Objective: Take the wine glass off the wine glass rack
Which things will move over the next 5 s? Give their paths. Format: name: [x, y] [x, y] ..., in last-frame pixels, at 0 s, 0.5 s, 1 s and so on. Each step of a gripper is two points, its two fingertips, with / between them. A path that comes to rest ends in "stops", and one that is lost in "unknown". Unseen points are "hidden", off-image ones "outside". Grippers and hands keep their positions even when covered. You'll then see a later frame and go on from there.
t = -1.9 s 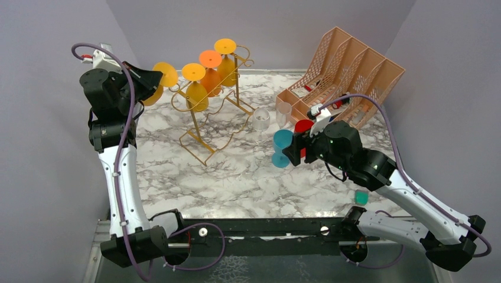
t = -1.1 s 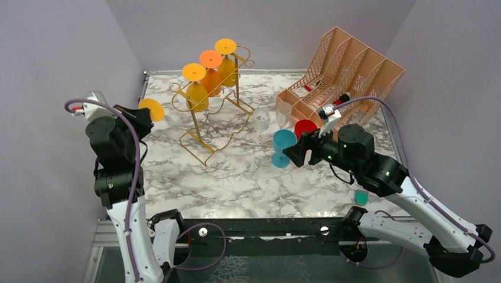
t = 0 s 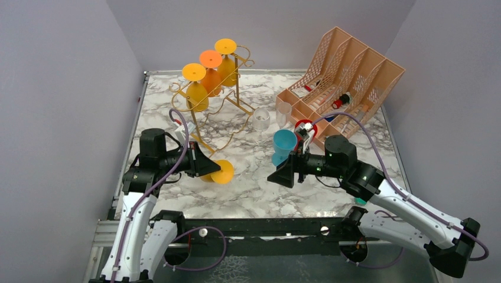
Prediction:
yellow wine glass: [215, 171] [224, 169] [249, 169] [253, 169] [252, 168] [249, 169] [253, 167] [254, 168] [253, 172] [256, 174] [262, 171]
robot's left gripper: [221, 167]/[221, 167] [228, 166]/[228, 166] [251, 173]/[251, 173] [255, 173]/[256, 175] [249, 181]/[252, 184] [252, 183]/[252, 183] [246, 194]/[246, 194] [245, 199]/[245, 199] [243, 202]/[243, 202] [243, 202]/[243, 203] [244, 187]/[243, 209]
robot's right gripper: [268, 177]/[276, 168] [261, 179]/[267, 171] [258, 179]/[262, 173] [263, 180]/[263, 180] [261, 181]/[261, 181] [260, 180]/[261, 176] [262, 153]/[272, 142] [258, 154]/[263, 146] [259, 163]/[259, 160] [260, 164]/[260, 164] [262, 164]/[262, 164]

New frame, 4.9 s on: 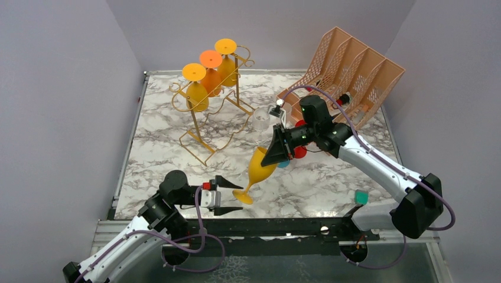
yellow wine glass: [258, 171] [276, 172] [293, 173] [300, 170] [308, 165] [316, 160] stops
robot's left gripper: [244, 190]/[243, 208] [234, 167]/[243, 191] [220, 155]/[238, 169] [212, 156]/[232, 165] [209, 156]/[229, 165] [203, 155]/[225, 161] [196, 153]/[219, 157] [194, 153]/[217, 157] [193, 154]/[216, 157] [192, 154]/[215, 156] [186, 153]/[210, 154]
robot's right gripper: [262, 163]/[262, 163] [268, 174]/[268, 174] [290, 171]/[290, 171] [307, 160]/[307, 160] [311, 158]/[311, 158] [309, 157]/[310, 156] [309, 155]/[309, 155] [307, 154]/[309, 154] [307, 153]/[310, 153] [303, 150]/[309, 149] [298, 137]/[312, 134]

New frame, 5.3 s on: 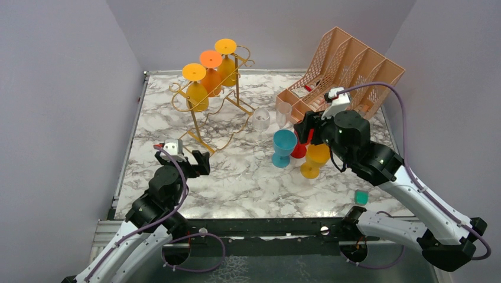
yellow wine glass: [196, 89] [196, 89] [196, 89] [196, 89] [196, 89] [196, 89] [196, 89] [194, 86] [186, 77] stops
robot's left gripper: [184, 153]/[207, 152] [184, 158]/[207, 152] [173, 163]/[189, 149] [146, 126]/[159, 110] [139, 86]/[153, 74] [168, 60]/[180, 56] [180, 65]/[187, 64] [187, 67]/[188, 67] [189, 65]/[189, 65] [189, 60]/[189, 60] [184, 56]/[184, 56]
robot's right gripper: [295, 124]/[313, 120] [292, 131]/[308, 127] [295, 131]/[313, 126] [295, 133]/[314, 127] [291, 134]/[310, 128] [280, 140]/[301, 132] stops

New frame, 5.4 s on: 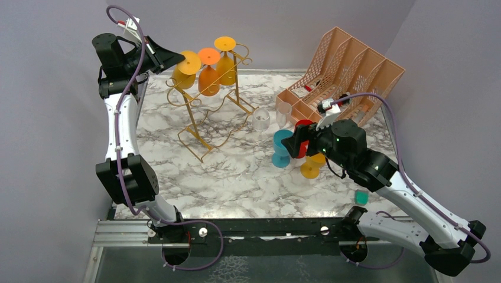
yellow wine glass: [186, 71] [185, 69] [185, 69] [179, 66] [162, 63] [150, 90] [161, 145] [180, 163] [205, 169] [226, 170] [247, 172]
robot's left gripper: [182, 55]/[182, 55] [181, 53]/[181, 53] [180, 52]/[180, 52] [172, 50]/[172, 50] [152, 47]/[152, 47] [132, 78]/[132, 78] [159, 131]/[159, 131] [191, 151]/[191, 151] [214, 165]/[214, 165] [224, 165]/[224, 165] [251, 170]/[251, 170]
robot's right gripper: [283, 140]/[304, 132] [283, 139]/[304, 132] [282, 140]/[304, 133] [282, 140]/[303, 133] [283, 139]/[305, 132] [284, 140]/[305, 133] [280, 142]/[299, 133] [272, 146]/[290, 137] [266, 165]/[279, 157] [261, 177]/[267, 170] [262, 181]/[265, 176]

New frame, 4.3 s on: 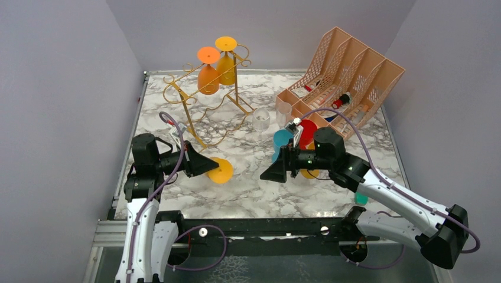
yellow wine glass: [218, 170] [242, 172] [252, 174] [251, 173] [248, 170] [252, 168] [254, 169] [256, 173] [259, 176] [260, 177] [263, 175]
robot's left gripper: [219, 163]/[219, 163] [244, 170]/[244, 170] [256, 174]/[256, 174] [250, 181]/[251, 182] [248, 183]/[248, 183] [247, 191]/[247, 191] [243, 198]/[243, 198] [243, 202]/[243, 202] [243, 204]/[243, 204] [243, 199]/[243, 204] [242, 187]/[243, 206]
robot's right gripper: [261, 176]/[269, 168] [262, 179]/[265, 173] [262, 180]/[262, 180] [259, 179]/[259, 179] [259, 171]/[261, 166] [260, 147]/[267, 141] [260, 150]/[266, 143] [259, 161]/[259, 158] [263, 164]/[263, 164] stops

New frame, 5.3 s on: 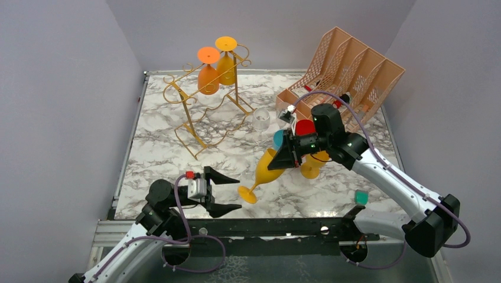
yellow wine glass: [265, 173] [281, 183] [293, 174] [293, 168] stops
robot's left gripper: [240, 181]/[242, 204] [224, 159]/[238, 177] [216, 157]/[233, 172] [214, 157]/[232, 171] [214, 157]/[232, 171] [215, 158]/[233, 172] [215, 158]/[233, 172] [208, 154]/[228, 163] [188, 149]/[210, 147] [181, 157]/[203, 149] [163, 155]/[182, 142]
robot's right gripper: [268, 167]/[268, 167] [276, 180]/[276, 180] [286, 174]/[287, 174] [285, 169]/[286, 169] [284, 168]/[284, 168] [284, 167]/[285, 166] [285, 167]/[288, 165] [277, 160]/[287, 154] [273, 159]/[285, 151] [274, 159]/[287, 151] [276, 158]/[291, 150]

